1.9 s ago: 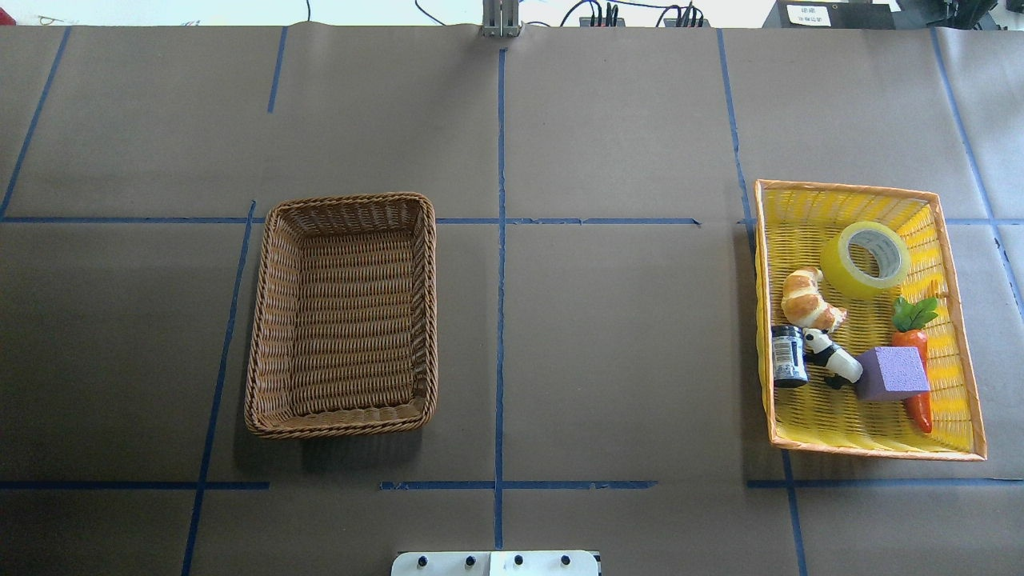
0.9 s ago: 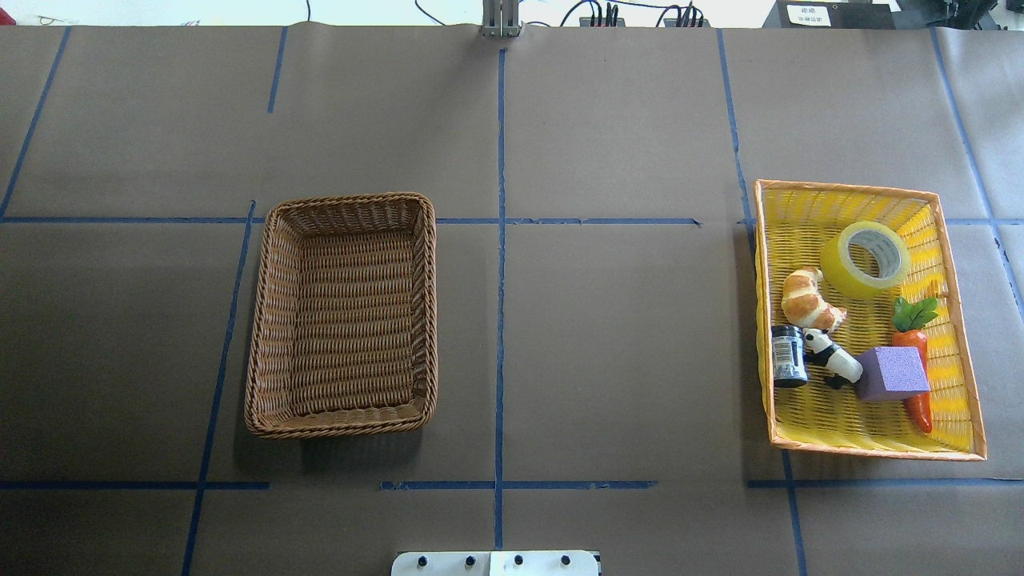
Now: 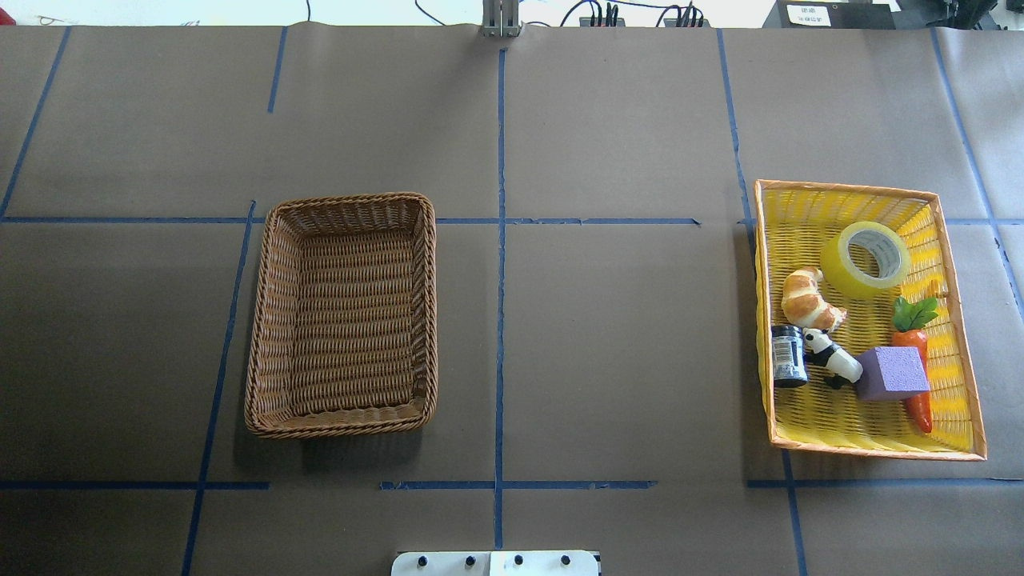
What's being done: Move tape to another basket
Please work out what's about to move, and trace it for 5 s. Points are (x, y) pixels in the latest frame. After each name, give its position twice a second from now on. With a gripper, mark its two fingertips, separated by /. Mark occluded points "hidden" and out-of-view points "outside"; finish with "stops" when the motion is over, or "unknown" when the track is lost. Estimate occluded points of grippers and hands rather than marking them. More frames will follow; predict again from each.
yellow tape roll: (866, 259) (866, 259) (866, 259) (866, 259) (866, 259) (866, 259) (864, 265) (865, 255) (856, 211) (783, 191) (679, 187)
robot's left gripper: outside outside outside outside outside outside outside outside outside outside outside/(42, 189)
robot's right gripper: outside (973, 199)/outside (901, 225)/(959, 226) (875, 246)/(929, 245) (866, 260)/(919, 257) (865, 266)/(915, 263) (873, 269)/(900, 267) (881, 261)/(892, 261) (887, 220)/(898, 221) (784, 196)/(794, 200) (691, 205)/(699, 211)

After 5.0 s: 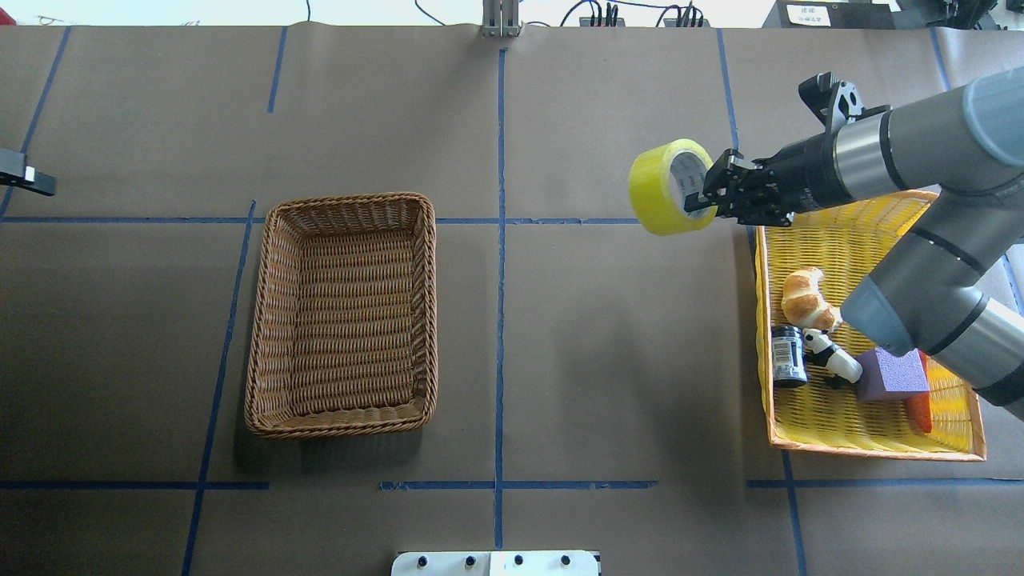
yellow tape roll: (672, 187) (599, 197) (535, 229) (480, 278) (461, 306) (449, 329) (437, 353) (435, 356) (431, 361) (436, 362) (401, 342)
robot's left gripper: (2, 201)/(56, 189) (160, 225)/(199, 194) (234, 255)/(252, 204) (333, 273)/(337, 203) (359, 280)/(363, 206) (397, 315)/(402, 242) (424, 351)/(429, 278) (430, 361)/(435, 287) (439, 361)/(445, 285) (455, 336)/(457, 316) (444, 324)/(444, 323)
robot's right gripper: (684, 207)/(692, 213) (597, 225)/(603, 234) (552, 234)/(557, 244) (490, 294)/(497, 304) (458, 371)/(465, 380) (452, 379)/(459, 387) (452, 375)/(458, 384) (450, 377)/(457, 385) (445, 381)/(452, 390) (440, 371)/(461, 398) (444, 361)/(476, 404)

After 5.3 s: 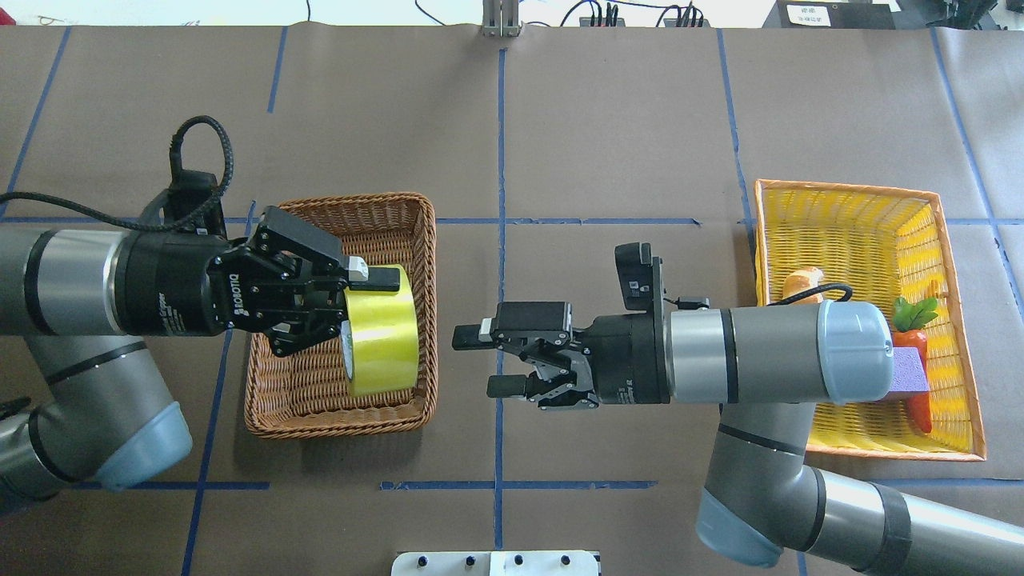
yellow tape roll: (379, 330) (367, 297) (355, 296) (346, 306) (346, 315) stops
robot's left gripper: (402, 291)/(402, 290) (395, 258)/(395, 257) (396, 277)/(397, 277) (380, 316)/(381, 316) (378, 334)/(380, 334) (348, 316)/(377, 316) (269, 258)/(337, 263) (137, 211)/(207, 223) outside/(64, 210) outside outside
robot's right gripper: (457, 337)/(488, 382) (541, 222)/(577, 270) (629, 170)/(675, 205) (699, 156)/(755, 172) (789, 142)/(851, 142) (868, 149)/(931, 141) (927, 159)/(988, 144) outside outside outside outside

